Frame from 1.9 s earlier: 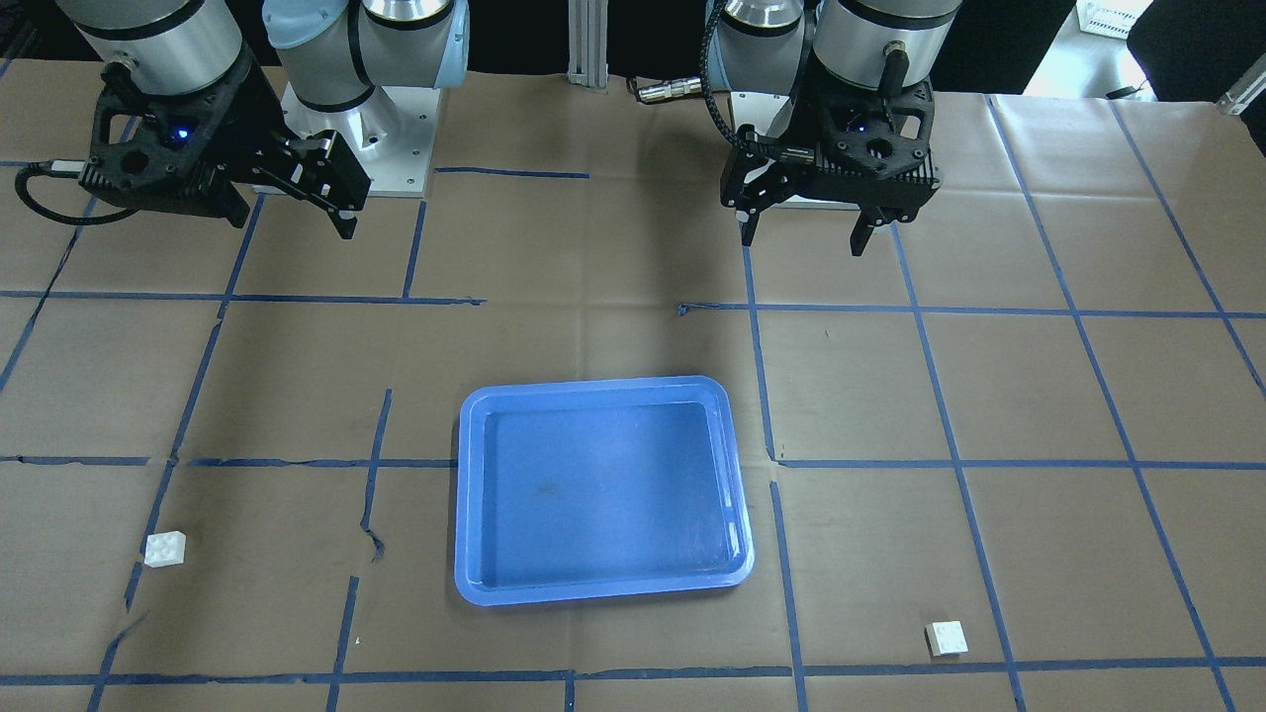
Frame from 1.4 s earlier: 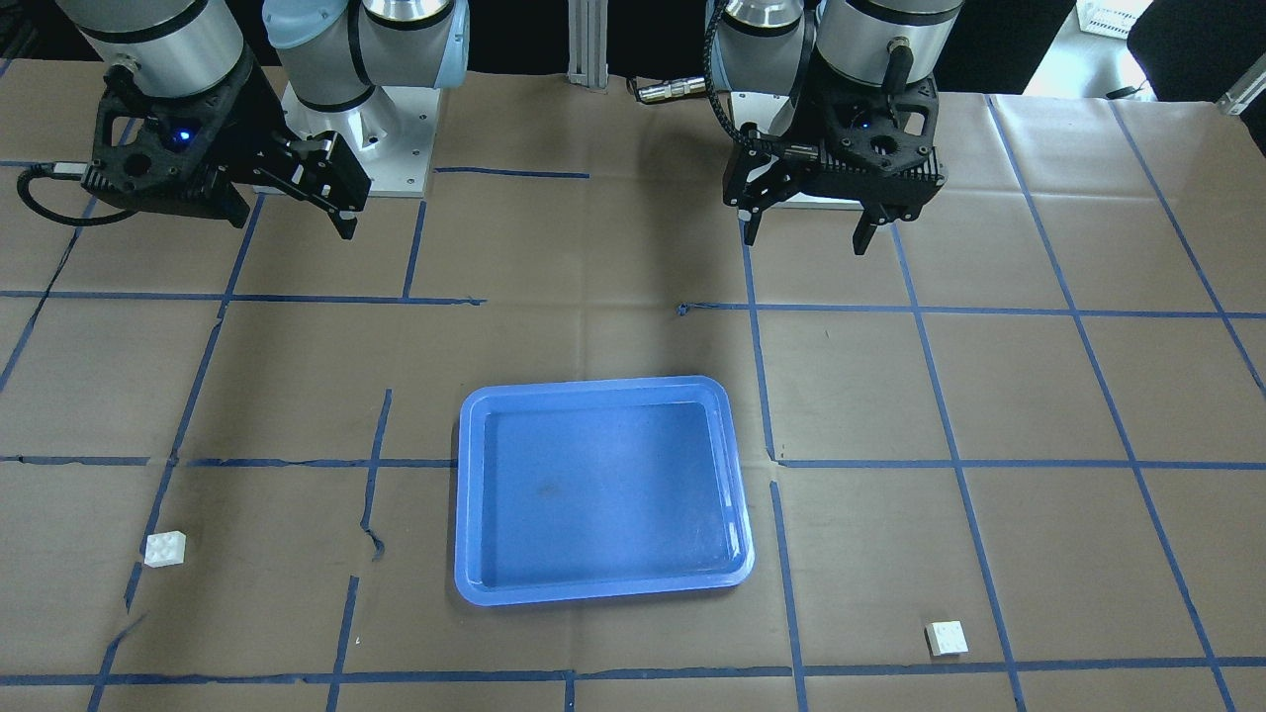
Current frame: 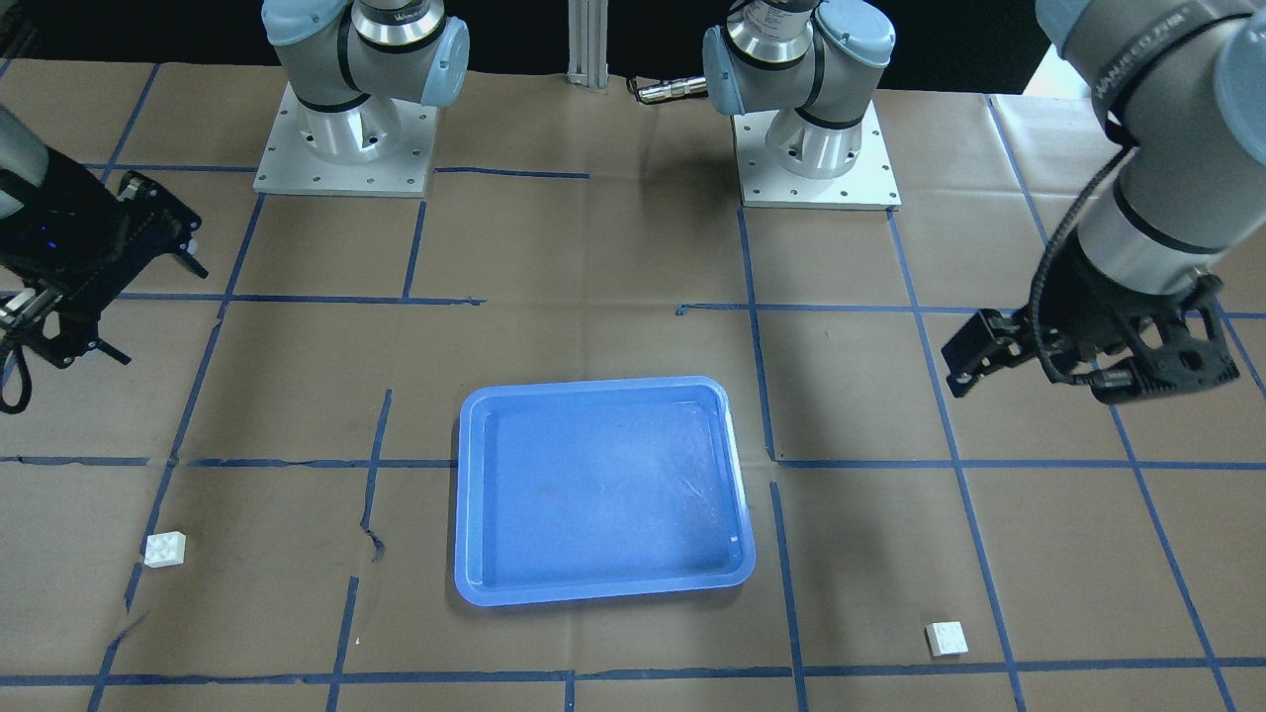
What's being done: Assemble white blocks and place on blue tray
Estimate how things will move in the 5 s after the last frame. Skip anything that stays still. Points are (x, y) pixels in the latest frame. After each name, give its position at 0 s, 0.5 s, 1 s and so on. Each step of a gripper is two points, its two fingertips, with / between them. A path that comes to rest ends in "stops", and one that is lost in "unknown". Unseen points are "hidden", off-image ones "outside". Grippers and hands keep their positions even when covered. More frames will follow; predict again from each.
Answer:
white studded block: (164, 548) (164, 548) (164, 548) (164, 548) (163, 552) (162, 557) (159, 559) (150, 523) (168, 487) (235, 450) (263, 435)
white block: (946, 639) (947, 639) (949, 640) (951, 641) hidden hidden hidden hidden (614, 464) stops
robot's left gripper: (1037, 375)/(949, 386) (1043, 553)/(957, 547) (997, 626)/(920, 616) (976, 640)/(906, 629) (956, 638)/(919, 632) (950, 647)/(920, 632) (777, 591)/(755, 565) (639, 496)/(631, 469) (616, 471)/(612, 446) stops
robot's right gripper: (204, 274)/(131, 350) (123, 372)/(91, 460) (115, 484)/(92, 569) (160, 522)/(144, 600) (175, 520)/(163, 594) (172, 525)/(160, 594) (171, 549)/(165, 579) (141, 533)/(133, 564) (187, 464)/(177, 495) (260, 430)/(246, 459) (285, 424)/(272, 453)

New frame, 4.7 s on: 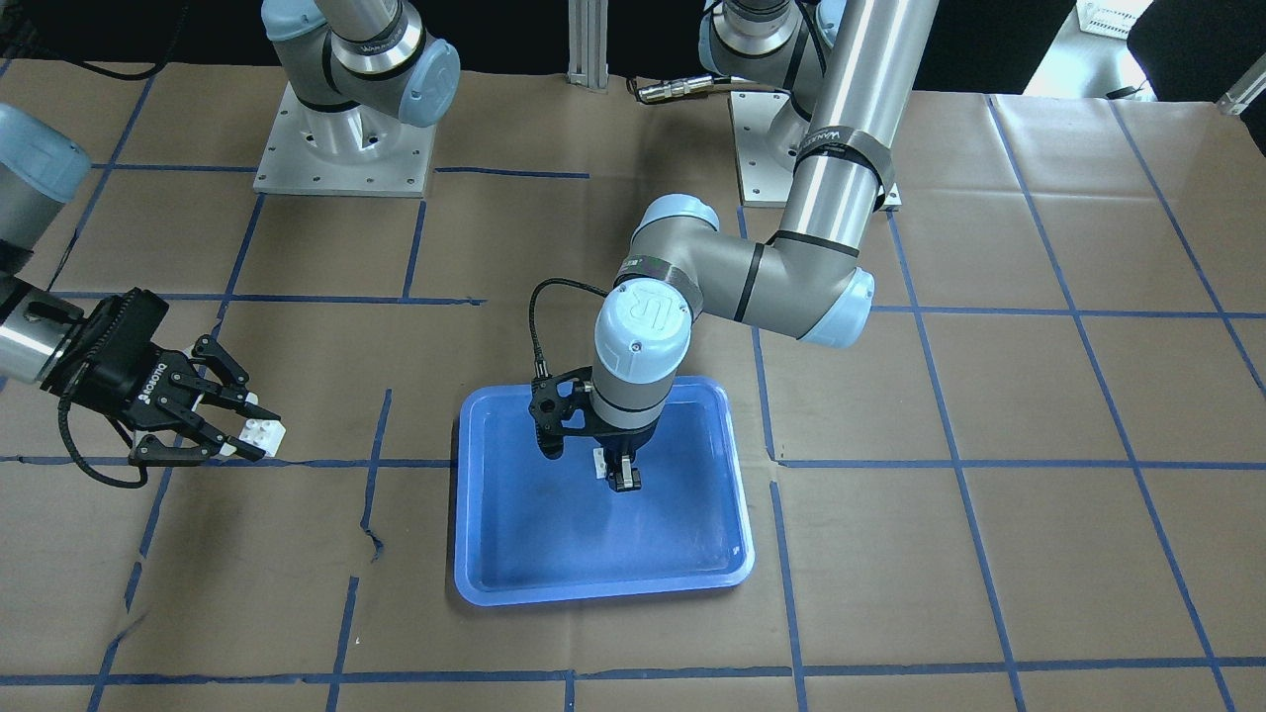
white studded block: (261, 435) (265, 434) (269, 433) (345, 442) (428, 452) (494, 460) (541, 465) (565, 465) (576, 461) (585, 455) (586, 455)
robot's left gripper: (612, 473)/(608, 448) (615, 487)/(607, 432) (655, 459)/(637, 387) (759, 361)/(716, 288) (828, 301)/(752, 250) (868, 277)/(773, 256) (881, 259)/(786, 252) (885, 254)/(789, 250) (889, 251)/(793, 249) stops
robot's right gripper: (276, 427)/(263, 455) (286, 424)/(273, 453) (286, 424)/(273, 453) (311, 425)/(299, 454) (418, 438)/(410, 467) (526, 458)/(521, 487) (556, 459)/(554, 486) (573, 454)/(572, 480) (589, 447)/(589, 472) stops

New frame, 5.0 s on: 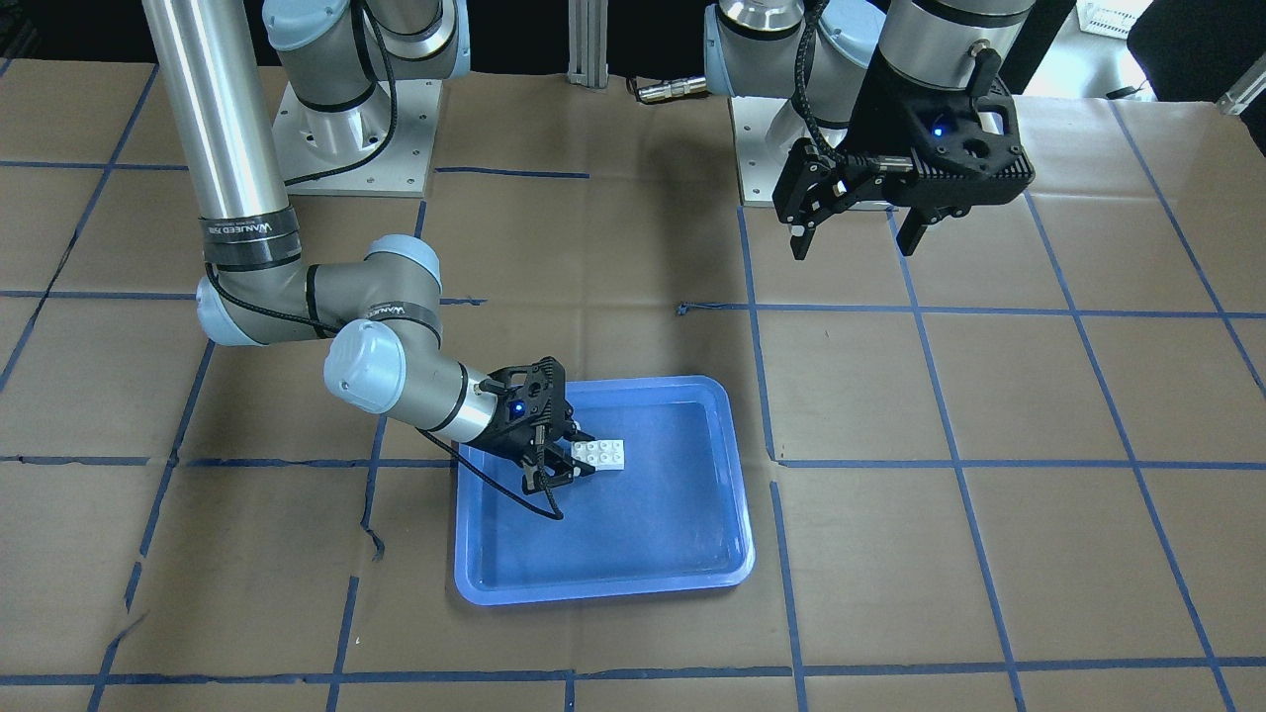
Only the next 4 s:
robot's right gripper: (591, 444)/(591, 469) (591, 444)/(591, 469) (592, 444)/(591, 469) (591, 443)/(591, 469) (591, 433)/(588, 479) (571, 428)/(549, 498) (521, 412)/(467, 475) (442, 343)/(357, 380) (378, 263)/(276, 278)

